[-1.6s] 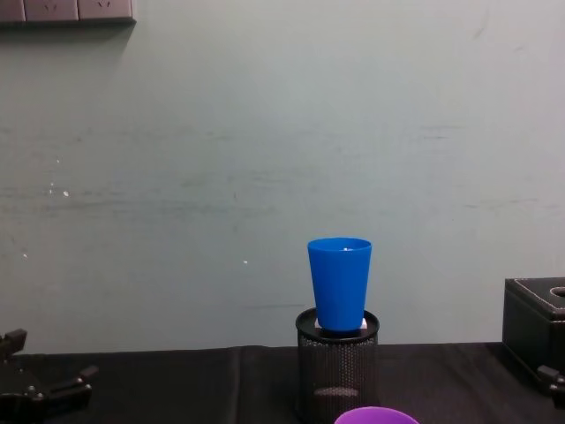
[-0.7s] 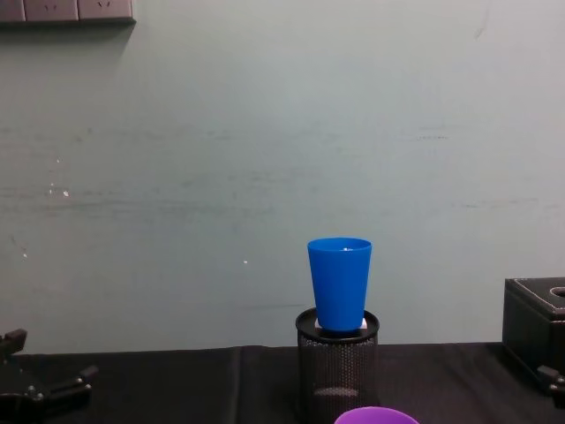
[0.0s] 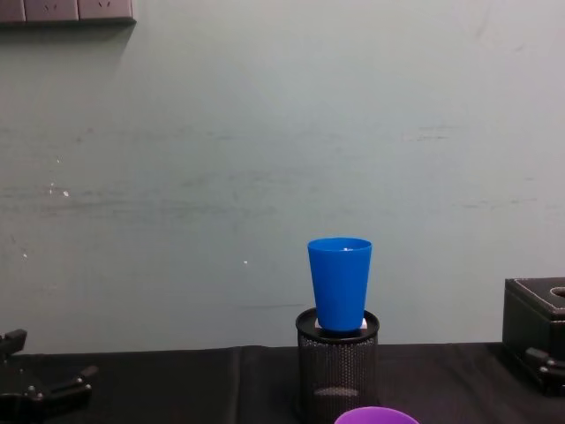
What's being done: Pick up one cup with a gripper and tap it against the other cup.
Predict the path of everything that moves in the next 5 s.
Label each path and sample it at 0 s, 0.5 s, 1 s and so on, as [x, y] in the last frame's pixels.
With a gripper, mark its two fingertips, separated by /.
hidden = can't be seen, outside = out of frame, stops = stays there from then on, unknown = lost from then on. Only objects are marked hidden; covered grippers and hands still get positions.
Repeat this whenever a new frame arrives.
purple plastic cup: [376, 420] [376, 420] [376, 420] [376, 420] [376, 420] [376, 420] [376, 420] [377, 383] [379, 337] [379, 293] [375, 284]
robot's right gripper: [533, 359]/outside outside/[512, 397] outside outside outside/[393, 419] outside/[385, 413] outside/[385, 417] outside/[378, 420] [338, 394]/[377, 357] [337, 270]/[375, 244] [332, 262]/[370, 239]

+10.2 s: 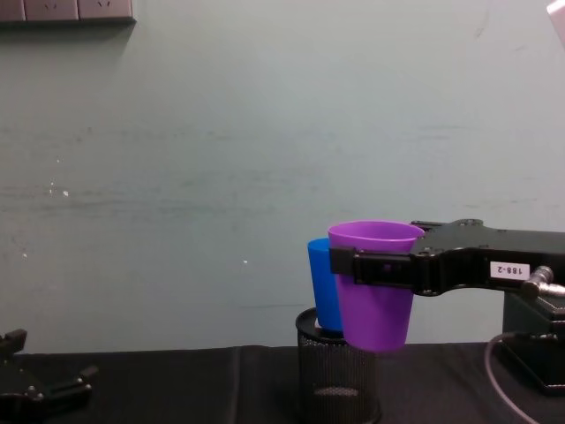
purple plastic cup: [375, 284] [375, 287] [372, 288] [362, 272] [352, 257] [345, 243] [348, 235] stops
robot's right gripper: [333, 260]/[372, 238] [333, 260]/[372, 238] [331, 272]/[369, 250] [319, 266]/[357, 246] [313, 241]/[351, 225] [310, 223]/[348, 207] [314, 216]/[351, 201] stops

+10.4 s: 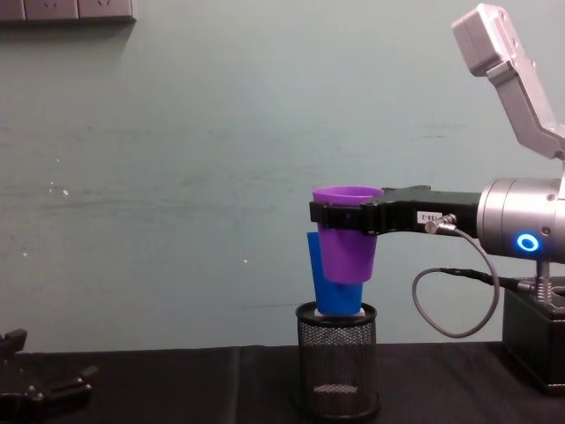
purple plastic cup: [347, 232] [347, 232] [344, 243] [344, 287] [356, 343] [368, 381] [378, 413] [378, 418] stops
robot's right gripper: [314, 212]/[351, 200] [314, 212]/[351, 199] [310, 216]/[347, 203] [307, 250]/[347, 233] [312, 338]/[354, 310] [334, 407]/[377, 375] outside/[376, 405] outside/[380, 418] outside/[386, 414] [357, 360]/[420, 320] [486, 367]/outside

